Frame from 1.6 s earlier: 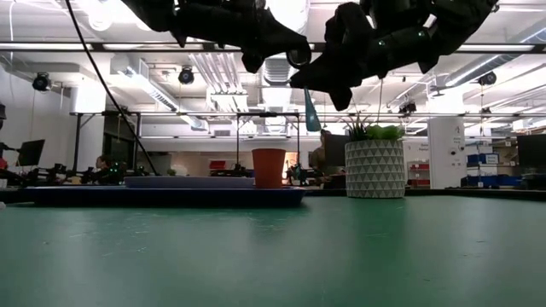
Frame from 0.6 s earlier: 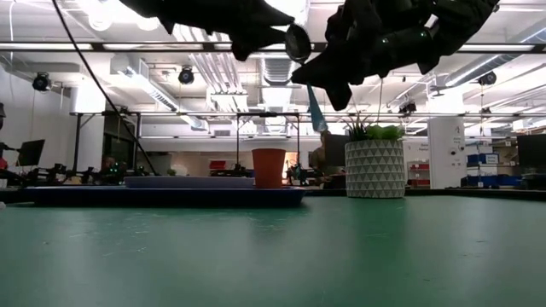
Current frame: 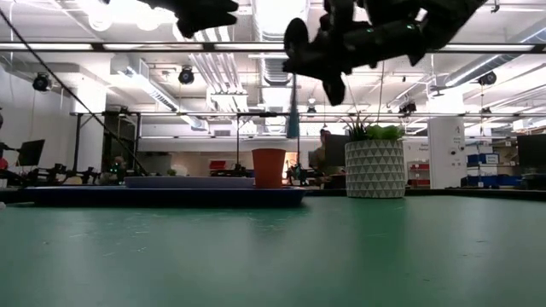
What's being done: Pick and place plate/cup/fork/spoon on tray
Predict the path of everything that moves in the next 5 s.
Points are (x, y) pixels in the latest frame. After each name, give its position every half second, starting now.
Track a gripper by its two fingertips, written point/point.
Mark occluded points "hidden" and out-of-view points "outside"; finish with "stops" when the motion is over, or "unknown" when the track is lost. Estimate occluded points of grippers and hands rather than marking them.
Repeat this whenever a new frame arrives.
spoon with teal handle: (294, 77) (264, 109) (252, 136) (263, 150) (266, 156) (263, 156) (262, 155) (268, 161) hidden hidden hidden
robot's left gripper: (237, 23)/(237, 12) (206, 9)/(206, 0) (195, 5)/outside (191, 1)/outside (191, 1)/outside (192, 4)/outside (192, 5)/outside (191, 4)/outside (190, 4)/outside (200, 21)/(199, 11) (243, 98)/(246, 95)
robot's right gripper: (278, 40)/(278, 40) (230, 67)/(230, 67) (229, 101)/(229, 101) (238, 120)/(238, 120) (241, 125)/(243, 128) (243, 128)/(244, 128) (242, 125)/(242, 125) (250, 139)/(252, 142) (252, 146)/(257, 151) (270, 133)/(271, 133) (312, 82)/(312, 82)

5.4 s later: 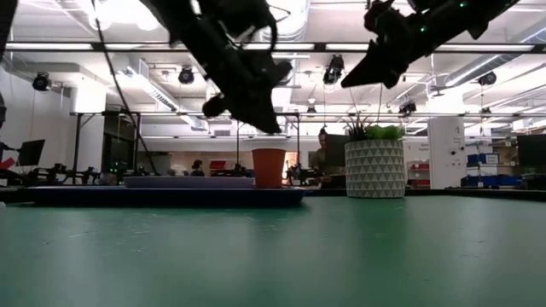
metal fork: hidden hidden hidden hidden hidden hidden (285, 36) (271, 14) (274, 16) (276, 25) (274, 29)
dark blue tray: (163, 196) (163, 196) (163, 196) (164, 196) (168, 196) (172, 196) (175, 196) stops
robot's left gripper: (272, 131)/(274, 130) (277, 168)/(279, 168) (268, 178)/(278, 179) (269, 187)/(281, 188) (271, 194)/(274, 195) (278, 173)/(279, 173) (303, 73)/(303, 73) outside outside (286, 3)/(286, 3) (286, 7)/(286, 4)
robot's right gripper: (337, 64)/(337, 64) (344, 47)/(344, 47) (348, 53)/(348, 53) (347, 52)/(347, 52) (347, 52)/(347, 52) (348, 55)/(348, 55) (357, 34)/(357, 34) outside outside outside outside

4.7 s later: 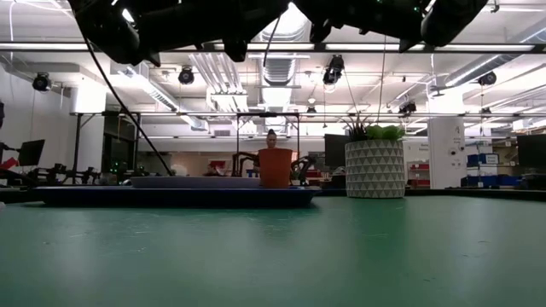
metal fork: (276, 25) (273, 31) (282, 36) (289, 76) (283, 131) (278, 167) (276, 182) (275, 187) stops
robot's left gripper: (286, 4)/(286, 4) (287, 16)/(287, 10) (244, 37)/(244, 33) (198, 19)/(202, 18) outside outside outside outside outside outside outside
robot's right gripper: outside outside (278, 0)/(278, 1) (278, 61)/(278, 62) (272, 120)/(272, 120) (267, 156)/(267, 157) (263, 170)/(263, 170) (264, 184)/(265, 184) (260, 182)/(267, 183) (270, 104)/(278, 108) outside

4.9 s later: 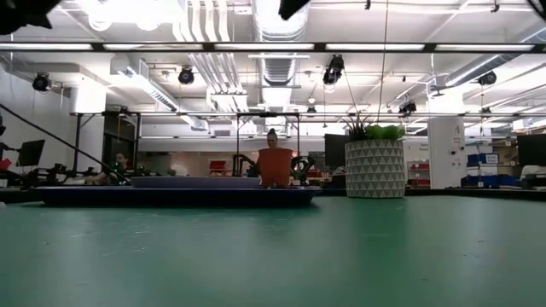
robot's left gripper: outside outside (150, 8)/(150, 8) (121, 27)/(121, 27) (115, 27)/(115, 27) (115, 26)/(115, 26) (116, 11)/(116, 11) (120, 22)/(120, 22) (126, 43)/(126, 43) (130, 69)/(130, 69) (130, 104)/(130, 104)
robot's right gripper: (284, 1)/(286, 3) outside (359, 33)/(359, 33) (410, 37)/(410, 37) (443, 34)/(443, 34) (452, 32)/(452, 32) (472, 23)/(472, 23) stops

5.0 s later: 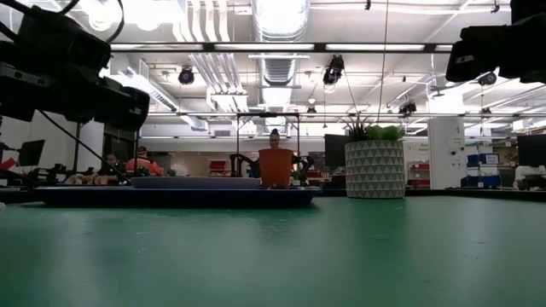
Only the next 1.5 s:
robot's left gripper: (130, 104)/(130, 104) (125, 136)/(125, 136) (116, 164)/(116, 164) (106, 187)/(106, 187)

